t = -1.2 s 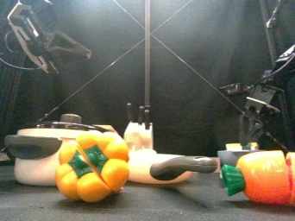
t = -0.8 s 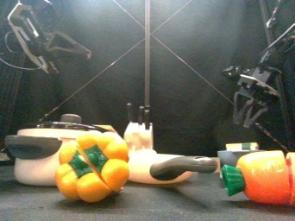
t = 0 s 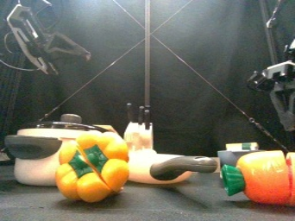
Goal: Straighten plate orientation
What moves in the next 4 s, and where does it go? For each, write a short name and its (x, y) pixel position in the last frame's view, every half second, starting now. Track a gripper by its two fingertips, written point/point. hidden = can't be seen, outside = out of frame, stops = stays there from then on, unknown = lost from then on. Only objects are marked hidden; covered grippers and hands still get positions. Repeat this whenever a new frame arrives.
orange plate: hidden hidden hidden hidden hidden (244, 177) (234, 176) (241, 176) (241, 177)
right gripper: (288, 132)/(293, 133) outside outside outside outside (266, 173)/(276, 174) (256, 173)/(265, 174) (264, 173)/(274, 174) (266, 173)/(275, 174)

